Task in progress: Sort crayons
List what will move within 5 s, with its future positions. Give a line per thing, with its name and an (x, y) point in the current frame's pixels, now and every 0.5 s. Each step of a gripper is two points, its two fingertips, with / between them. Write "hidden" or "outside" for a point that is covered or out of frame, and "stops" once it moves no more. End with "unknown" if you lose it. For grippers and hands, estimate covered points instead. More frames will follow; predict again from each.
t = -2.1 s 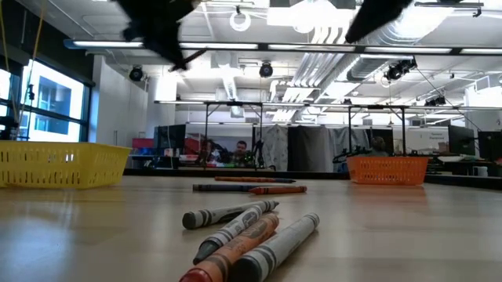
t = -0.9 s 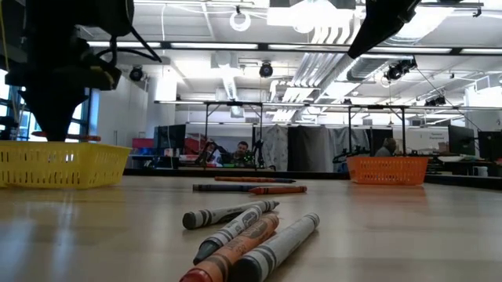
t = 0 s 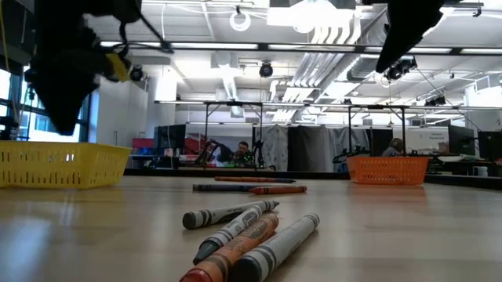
dark crayon: hidden hidden hidden hidden hidden hidden hidden hidden (409, 21) (361, 32) (343, 57)
robot's left gripper: (67, 134)/(71, 134) (185, 63)/(189, 56) (240, 53)/(243, 46) (283, 34)/(286, 22) outside outside outside outside outside (278, 23)/(283, 20) (285, 33)/(289, 30)
robot's right gripper: (379, 70)/(379, 73) (458, 107)/(458, 112) outside outside outside outside outside outside (412, 16)/(412, 16) (352, 31)/(352, 31) (340, 58)/(340, 58)

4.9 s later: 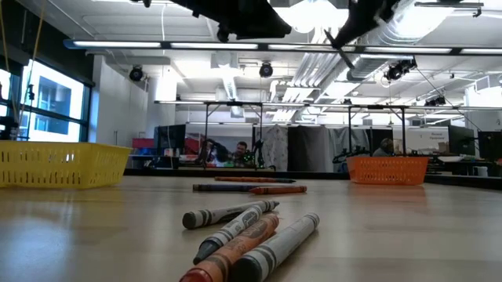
dark crayon: (339, 49) (362, 90) (366, 113) (371, 135) (375, 154) hidden hidden hidden hidden hidden hidden
robot's left gripper: (285, 33)/(289, 30) (278, 37)/(283, 37) (277, 36)/(281, 35) (279, 23)/(284, 21) (279, 23)/(284, 21) (279, 23)/(284, 21) (279, 23)/(284, 21) (257, 30)/(263, 30) (226, 26)/(233, 28) (220, 19)/(226, 22) (215, 14)/(222, 17)
robot's right gripper: (335, 48)/(335, 48) (357, 89)/(357, 89) (374, 133)/(375, 133) (380, 143)/(381, 143) (379, 144)/(380, 144) (379, 144)/(380, 144) (376, 145)/(382, 142) (321, 110)/(326, 111) (298, 149)/(303, 150) (278, 160)/(282, 159) (284, 174)/(288, 172)

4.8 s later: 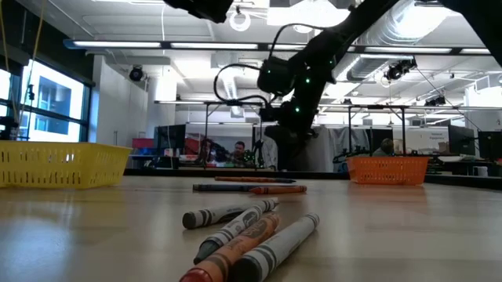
dark crayon: (284, 181) (284, 181) (284, 181) (286, 181) (288, 178) (294, 154) (307, 95) (305, 61) (310, 53) stops
robot's left gripper: (217, 15)/(224, 18) (215, 14)/(221, 17) (215, 14)/(221, 17) (215, 14)/(221, 17) (215, 14)/(222, 17) (208, 5)/(215, 8) (204, 5)/(211, 8) (217, 14)/(224, 16) (274, 24)/(279, 22) (308, 7)/(312, 3) (275, 29)/(278, 24)
robot's right gripper: (281, 168)/(285, 167) (280, 174)/(284, 173) (284, 177)/(289, 176) (286, 189)/(291, 188) (286, 183)/(287, 183) (295, 157)/(295, 157) (307, 91)/(307, 91) (313, 73)/(313, 73) (320, 67)/(320, 67) stops

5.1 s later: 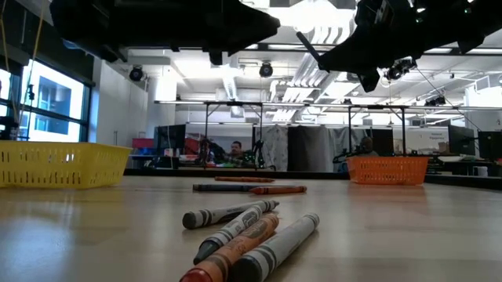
dark crayon: (311, 51) (318, 30) (322, 20) (322, 16) (322, 11) (322, 9) (322, 10) (322, 14) (322, 18) (322, 22) (322, 25)
robot's left gripper: (276, 30)/(279, 24) (278, 35)/(280, 31) (302, 18)/(304, 11) (302, 19)/(305, 7) (309, 11)/outside (311, 5)/outside (311, 3)/outside (339, 12)/outside (339, 16)/(346, 2) (334, 19)/(341, 7) (336, 16)/(337, 15)
robot's right gripper: (319, 64)/(319, 64) (325, 46)/(325, 46) (326, 35)/(326, 35) (326, 32)/(325, 33) (325, 25)/(324, 26) (324, 23)/(324, 23) (324, 23)/(324, 23) (321, 27)/(321, 28) (322, 31)/(322, 31) (324, 37)/(323, 37) (324, 41)/(324, 41)

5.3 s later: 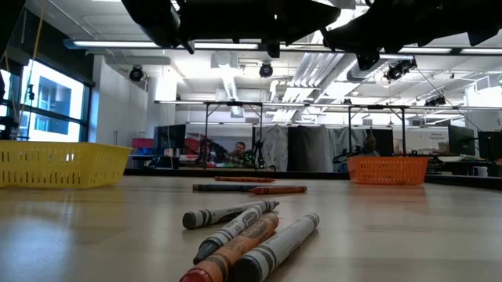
dark crayon: (322, 26) (322, 27) (258, 32) hidden hidden hidden hidden hidden hidden hidden hidden
robot's left gripper: (337, 16)/(337, 16) (336, 17)/(336, 16) (277, 47)/(277, 47) (119, 5)/(119, 3) outside outside outside (91, 63)/(96, 55) (191, 108)/(195, 110) (227, 126)/(228, 126) (221, 154)/(223, 153)
robot's right gripper: (324, 41)/(324, 41) (327, 35)/(323, 44) (353, 29)/(347, 40) (360, 54)/(356, 65) (365, 71)/(360, 81) (362, 72)/(358, 81) (360, 73)/(357, 82) (357, 82)/(354, 89) (332, 110)/(333, 114) (333, 142)/(334, 144) (344, 152)/(345, 154)

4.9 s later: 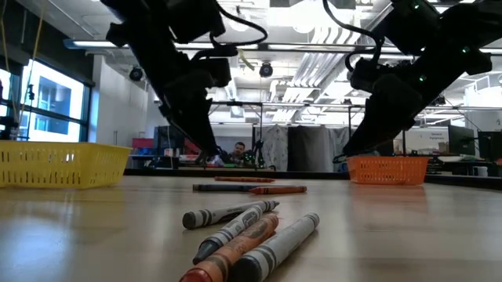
gray crayon: (223, 187) (223, 187) (224, 187) (224, 187) (224, 187) (224, 187) (225, 187) (225, 187) (225, 187) (224, 182) (251, 146)
robot's left gripper: (213, 154)/(215, 154) (221, 181)/(222, 182) (229, 174)/(230, 175) (227, 175)/(229, 176) (221, 178)/(223, 179) (217, 180)/(219, 181) (219, 188)/(221, 189) (214, 195)/(216, 196) (216, 194)/(216, 194) (218, 182)/(218, 182) (253, 154)/(253, 154)
robot's right gripper: (344, 152)/(345, 154) (345, 153)/(346, 155) (345, 153)/(346, 155) (345, 153)/(346, 155) (345, 153)/(346, 155) (345, 153)/(346, 155) (345, 153)/(346, 155) (345, 153)/(346, 155) (345, 153)/(346, 155) (341, 146)/(342, 149) (331, 118)/(334, 120)

